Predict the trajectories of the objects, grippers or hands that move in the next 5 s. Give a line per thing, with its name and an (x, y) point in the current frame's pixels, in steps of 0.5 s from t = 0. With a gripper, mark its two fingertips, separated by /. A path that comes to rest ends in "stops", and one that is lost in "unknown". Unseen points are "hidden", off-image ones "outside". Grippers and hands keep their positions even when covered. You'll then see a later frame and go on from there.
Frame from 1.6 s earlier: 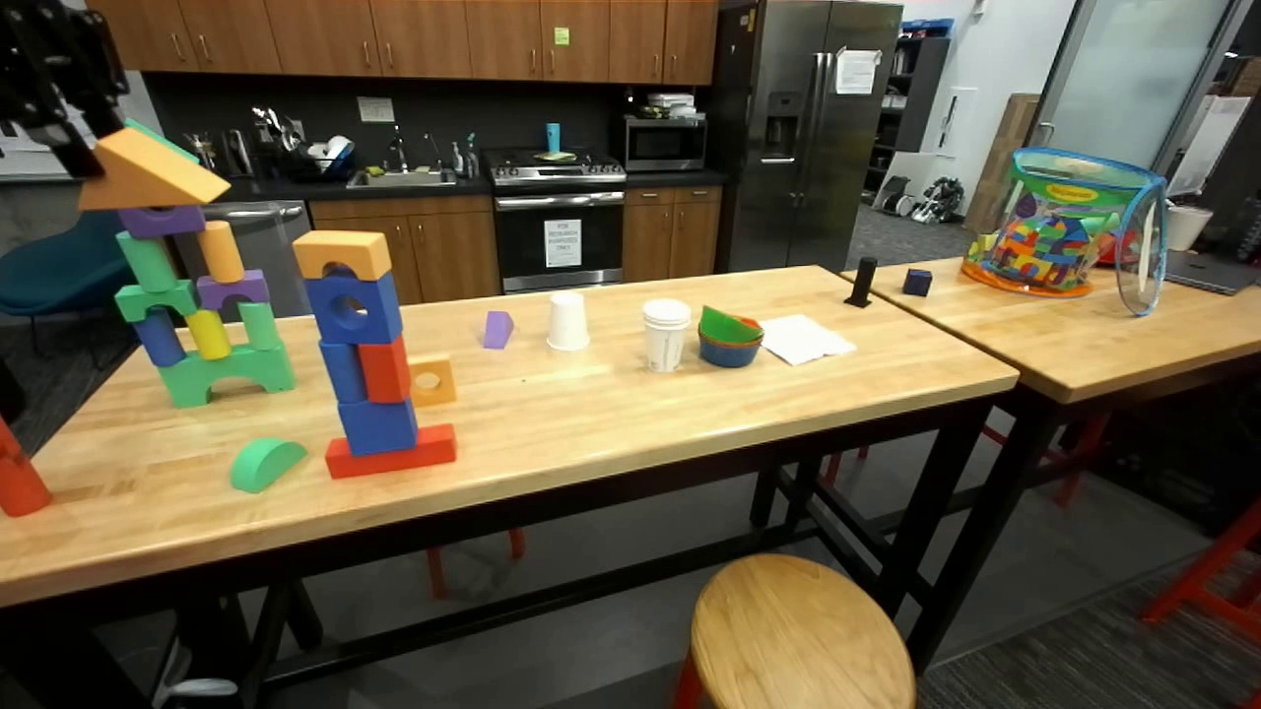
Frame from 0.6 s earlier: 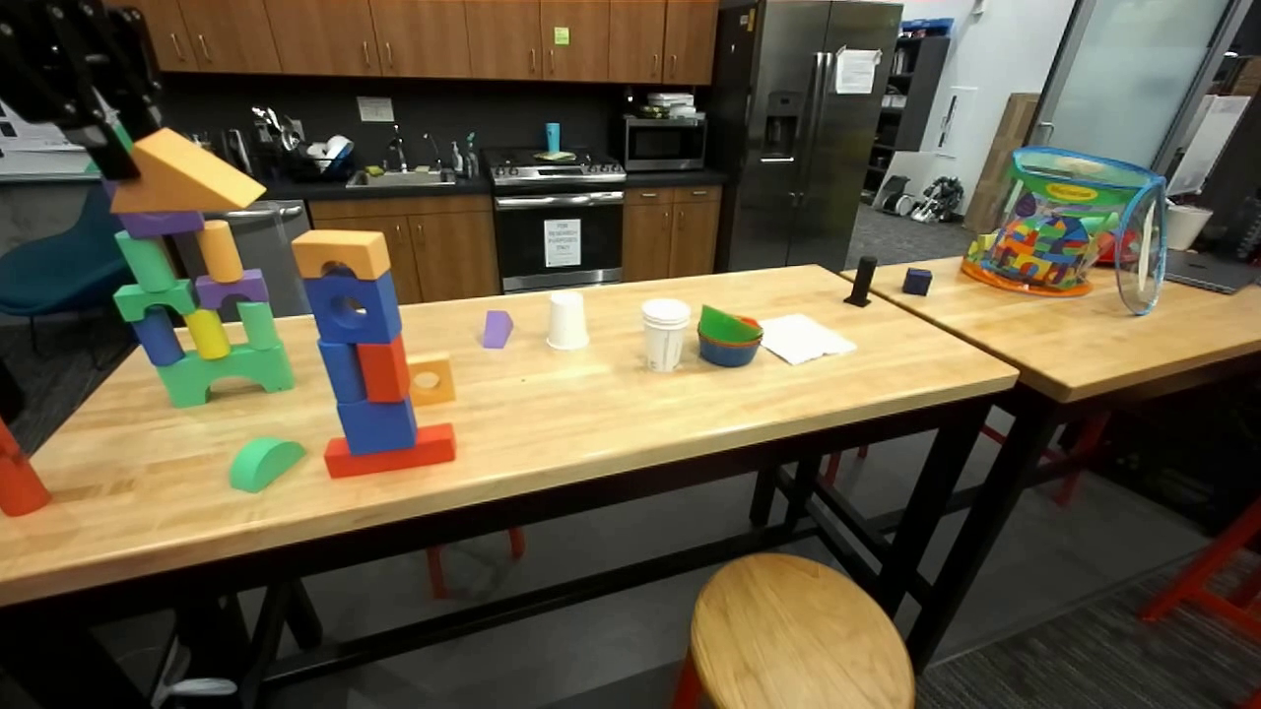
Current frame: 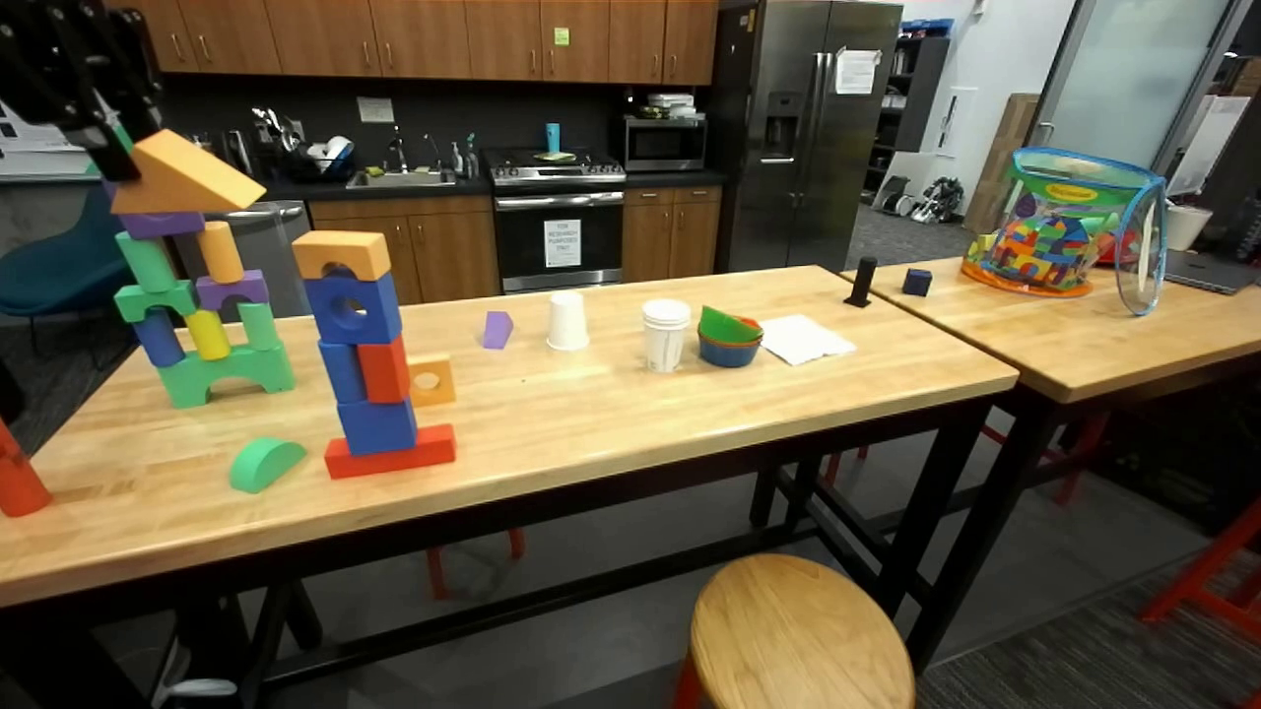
orange triangular block: (181, 175) (200, 157) (223, 136) (254, 112) (250, 113) (244, 119) (247, 126) (251, 135) (251, 147) (257, 155) (270, 157)
black robot gripper: (126, 177)/(156, 150) (147, 159)/(176, 131) (173, 139)/(199, 109) (209, 115)/(225, 87) (208, 113)/(223, 89) (203, 119)/(218, 96) (206, 126)/(222, 103) (211, 135)/(227, 111) (213, 146)/(230, 123) (219, 154)/(237, 132) (231, 159)/(252, 135)

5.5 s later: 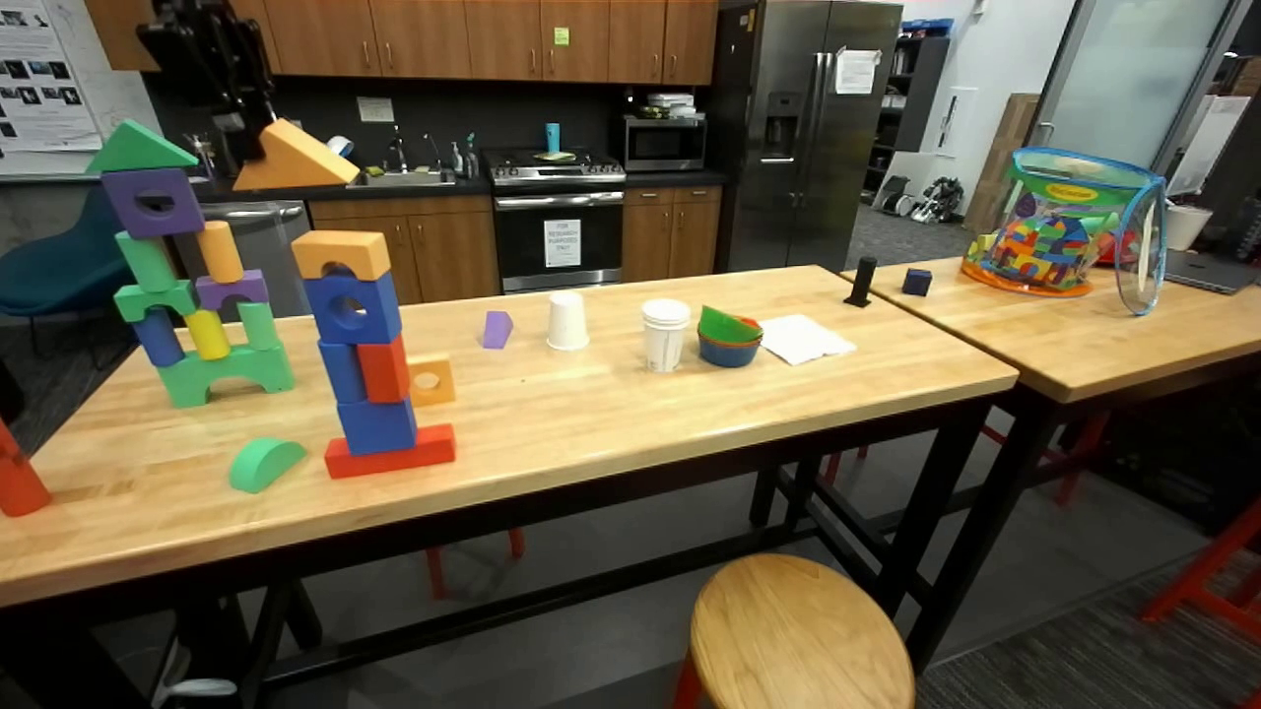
orange triangular block: (292, 160) (297, 171) (297, 171) (304, 181) (316, 189) (321, 188) (323, 190) (327, 195) (328, 199) stops
black robot gripper: (250, 162)/(274, 138) (256, 173)/(279, 149) (256, 173)/(280, 150) (263, 183)/(286, 161) (273, 190)/(297, 168) (279, 190)/(302, 168) (282, 192)/(306, 170) (285, 196)/(309, 174) stops

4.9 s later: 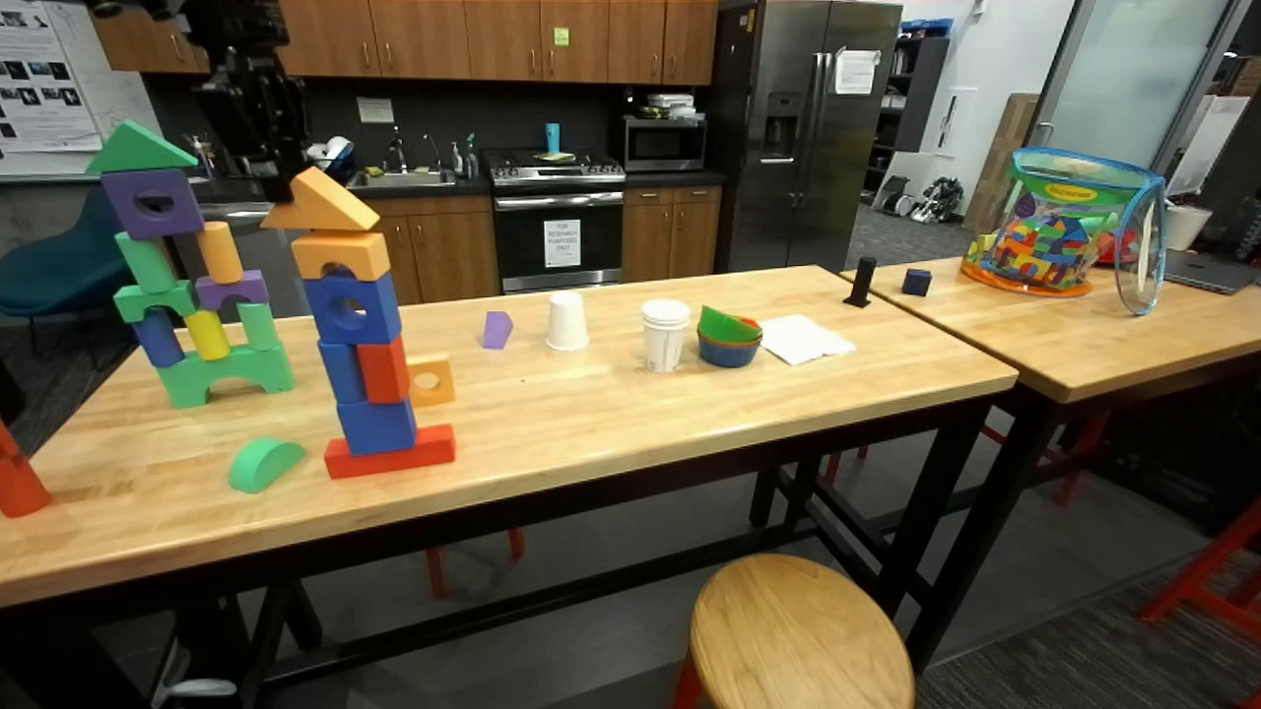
black robot gripper: (278, 203)/(302, 181) (282, 205)/(306, 184) (286, 208)/(310, 186) (288, 209)/(312, 188) (290, 209)/(313, 189) (284, 207)/(316, 187) (278, 205)/(318, 184) (249, 186)/(299, 164) (216, 119)/(243, 98) (210, 85)/(217, 64) (206, 87)/(228, 66)

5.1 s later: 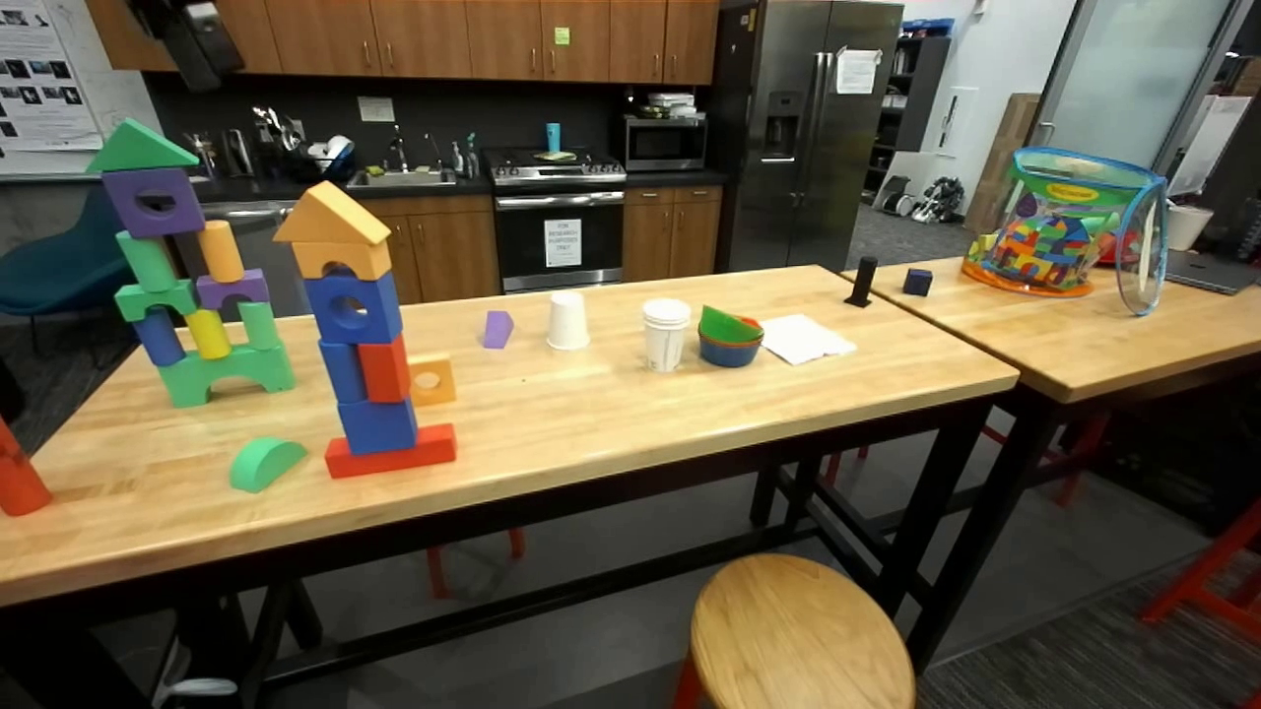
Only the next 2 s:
black robot gripper: (203, 89)/(233, 67) (159, 89)/(225, 56) (145, 90)/(223, 57) (121, 101)/(217, 68) (77, 113)/(195, 86)

